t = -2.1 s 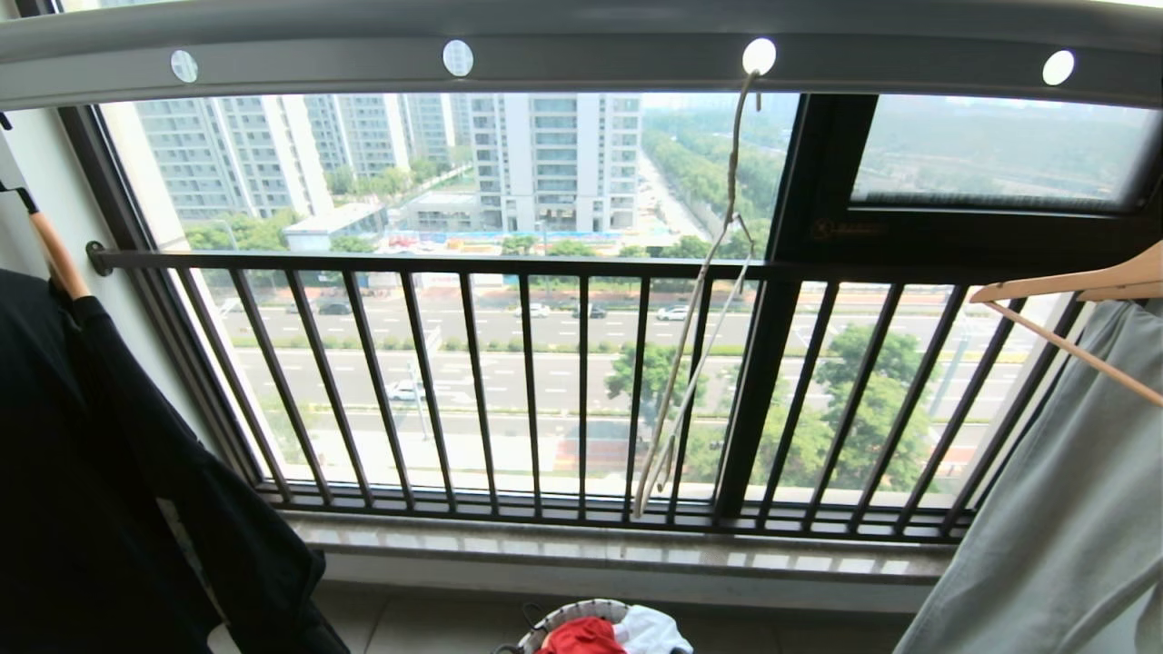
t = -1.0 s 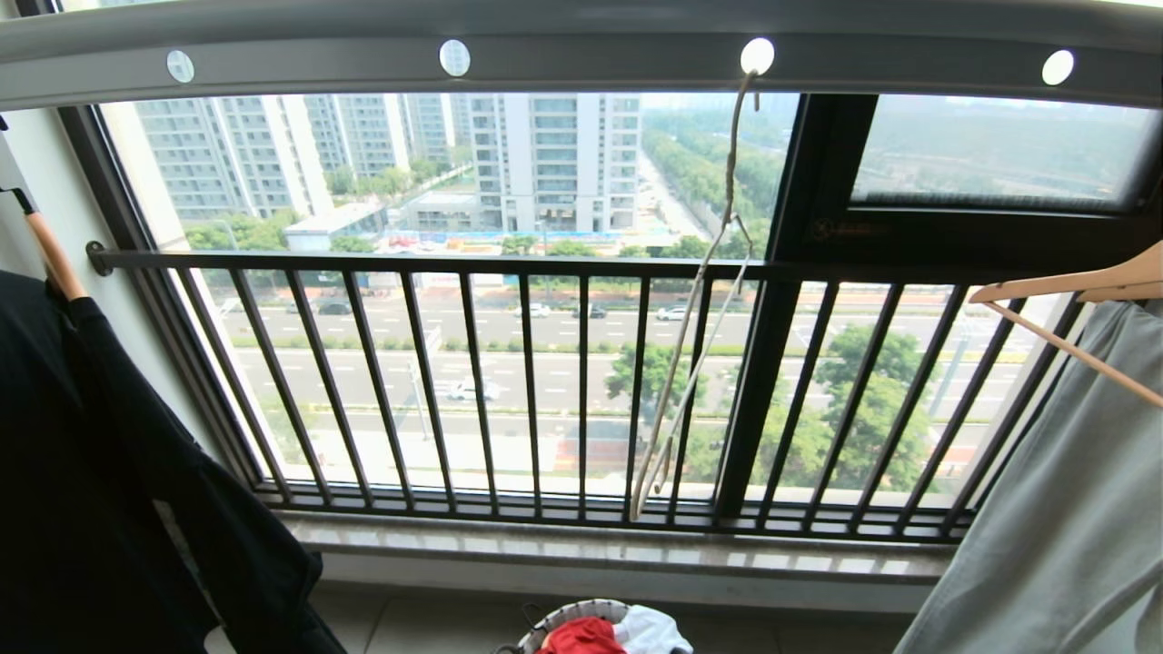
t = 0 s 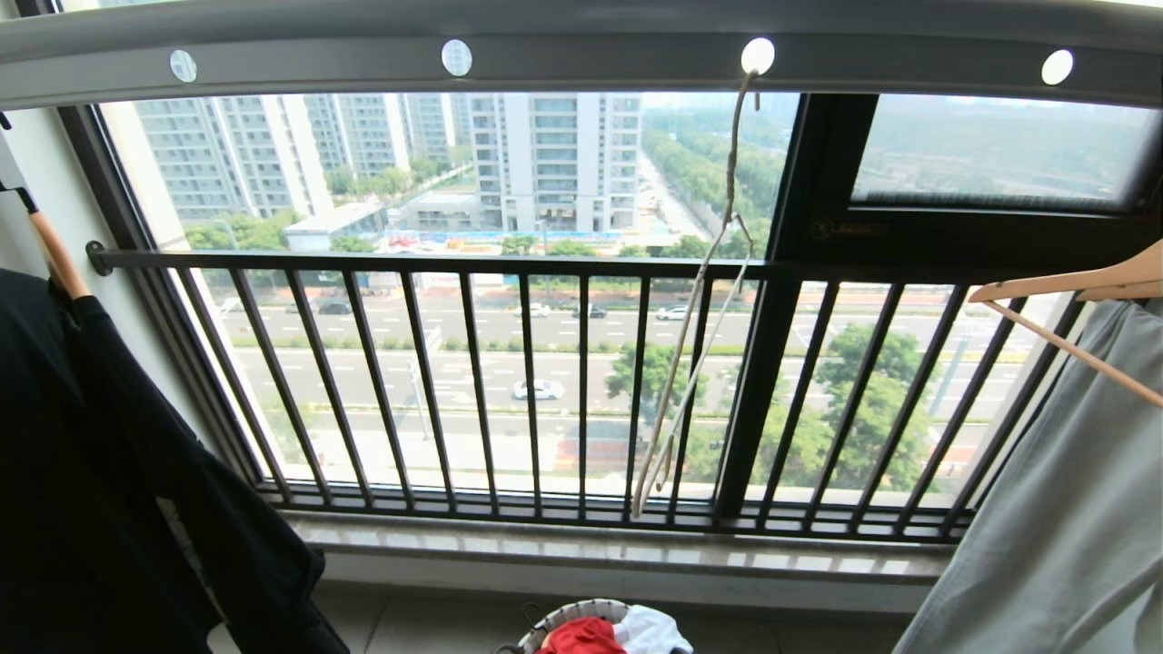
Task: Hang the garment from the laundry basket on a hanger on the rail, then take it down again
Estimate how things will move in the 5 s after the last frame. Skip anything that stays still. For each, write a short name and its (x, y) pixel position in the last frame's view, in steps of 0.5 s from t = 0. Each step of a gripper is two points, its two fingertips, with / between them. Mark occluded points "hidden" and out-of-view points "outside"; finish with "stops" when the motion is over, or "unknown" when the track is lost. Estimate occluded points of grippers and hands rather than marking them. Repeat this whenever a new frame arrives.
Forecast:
white wire hanger: (700, 312) (700, 312) (700, 312) (700, 312) (704, 312) (714, 310) (723, 308) (731, 307) (739, 305) (754, 301) (770, 296)
robot's right gripper: outside (1013, 285)/(1015, 285) (837, 263)/(839, 262) (720, 286)/(762, 278) (659, 298)/(753, 278) (673, 309)/(788, 284) (695, 299)/(821, 273) (658, 313)/(778, 287) (684, 311)/(766, 291) (732, 290)/(738, 289) (754, 282)/(760, 280)

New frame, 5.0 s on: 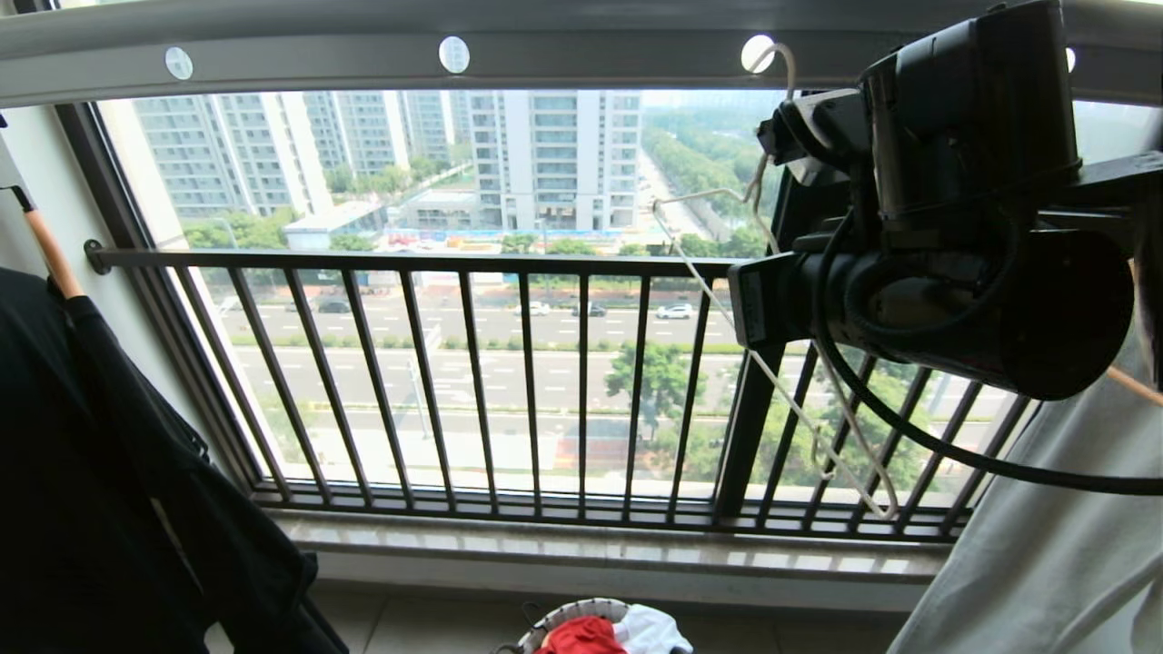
white wire hanger: (770, 296) (807, 278) (841, 268) (868, 315) (849, 413) (791, 413) (771, 420) (769, 424) (776, 425) (784, 424) (790, 422)
robot's right gripper: (754, 282)/(760, 280) (782, 264)/(788, 262) (809, 234)/(816, 232) (843, 302)/(849, 300) (838, 455)/(842, 450) (774, 428)/(778, 424) (756, 422)/(760, 418) (759, 428)/(763, 424) (762, 432)/(766, 429) (771, 429)/(775, 426) (777, 427)/(781, 423)

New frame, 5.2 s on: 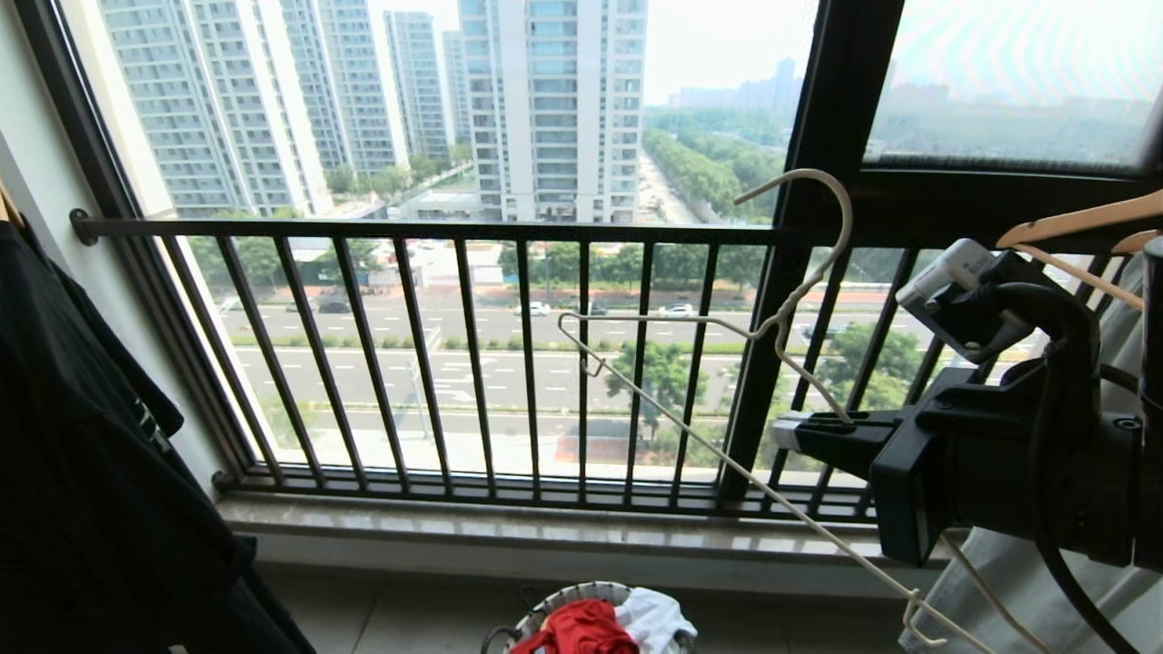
white wire hanger: (792, 421) (799, 418) (802, 415) (804, 414) (805, 414) (807, 412) (811, 406) (817, 401) (827, 398) (836, 392) (836, 391)
red garment: (581, 638) (579, 633) (577, 625) (575, 612) (574, 594) (574, 580) (574, 574) stops
robot's right gripper: (779, 427)/(783, 423) (783, 424)/(787, 421) (787, 422)/(791, 418) (790, 421)/(794, 417) (790, 422)/(794, 418) (789, 421)/(793, 417) (797, 410)/(801, 406) (798, 409)/(802, 405) (808, 404)/(812, 400) stops

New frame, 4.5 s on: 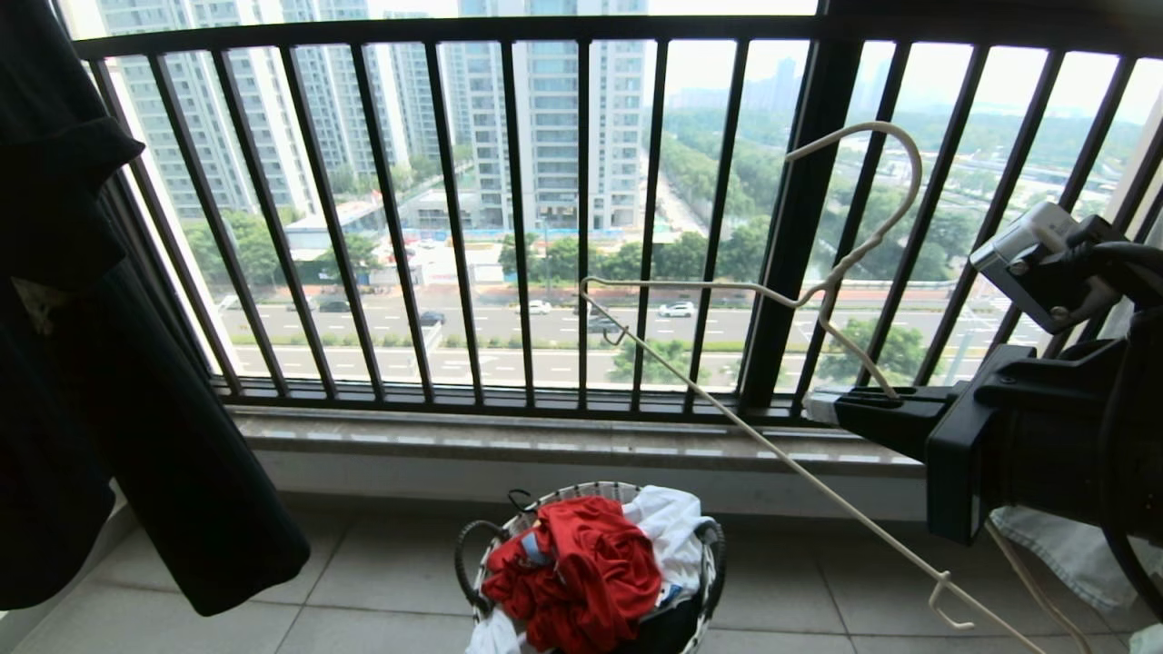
white wire hanger: (836, 392) (836, 391) (836, 392) (834, 395) (832, 396) (831, 396) (836, 393) (846, 389) (860, 381) (885, 363) (898, 347)
red garment: (574, 574) (574, 566) (574, 550) (574, 534) (574, 520) (574, 510) stops
robot's left gripper: outside outside outside outside outside outside outside outside outside (99, 575)/(103, 577) (342, 505)/(344, 507)
robot's right gripper: (814, 400)/(818, 396) (815, 399)/(819, 395) (815, 401)/(819, 397) (813, 406)/(817, 403) (812, 407)/(816, 403) (813, 406)/(817, 402) (813, 408)/(817, 404) (824, 402)/(828, 398) (835, 397)/(839, 394) (855, 380)/(859, 377) (862, 367)/(867, 363)

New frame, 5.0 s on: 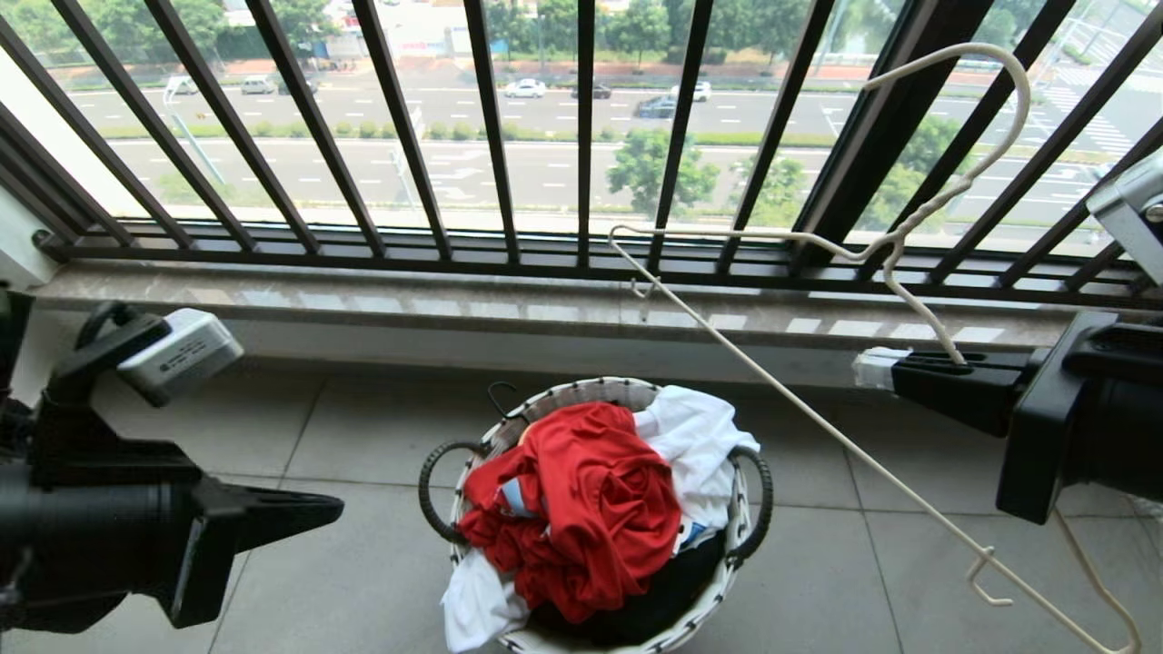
white wire hanger: (898, 347) (922, 314) (941, 298) (948, 296) (956, 293) stops
red garment: (574, 509) (574, 509) (574, 509) (574, 509) (572, 510) (568, 513) (555, 525) (535, 528) (520, 530) stops
robot's left gripper: (342, 505)/(344, 507) (494, 500)/(519, 511) (531, 496)/(591, 508) (554, 507)/(572, 511) (544, 495)/(547, 496) (497, 557)/(500, 559) (458, 602)/(461, 604) (407, 532)/(409, 534) (379, 490)/(382, 492) (383, 499)/(397, 507) (395, 488)/(451, 524)
robot's right gripper: (862, 367)/(867, 363) (887, 336)/(891, 333) (905, 322)/(910, 320) (912, 321)/(916, 318) (913, 321)/(918, 319) (925, 317)/(930, 314) (925, 317)/(930, 314) (922, 320)/(927, 317) stops

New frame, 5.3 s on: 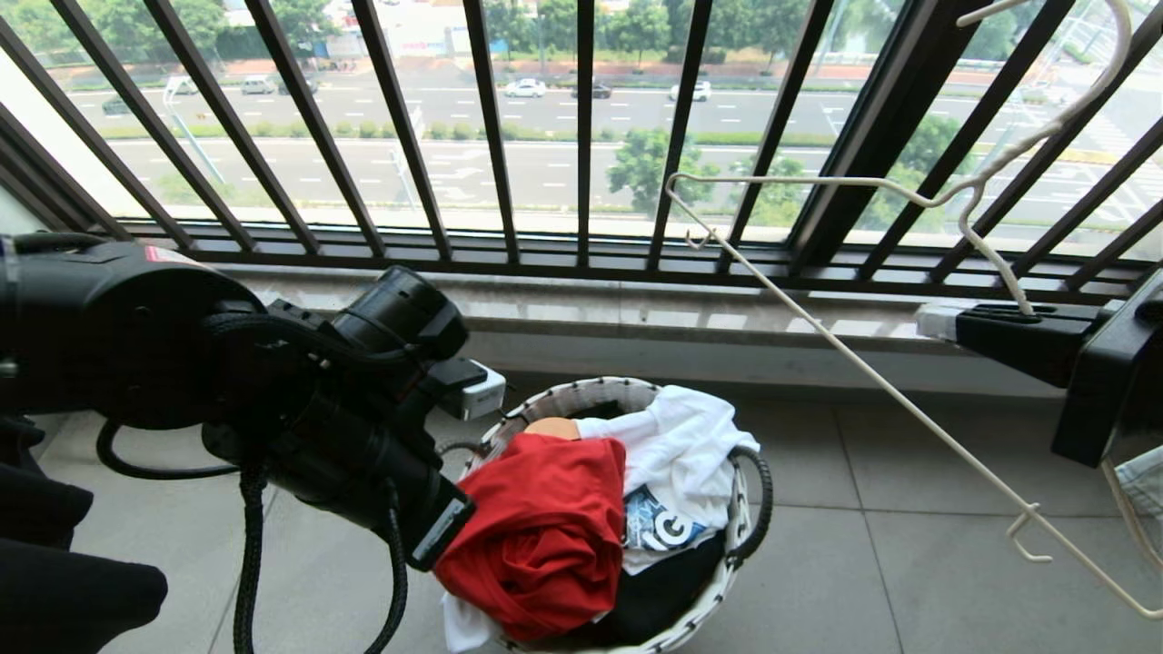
robot's left gripper: (452, 519)/(464, 530) (545, 523)/(547, 526) (583, 501)/(599, 564) (602, 498)/(622, 583) (601, 481)/(617, 566) (588, 433)/(611, 513) (587, 379)/(621, 453) (582, 368)/(617, 444) (577, 397)/(608, 474) (584, 404)/(614, 481) (590, 419)/(609, 469)

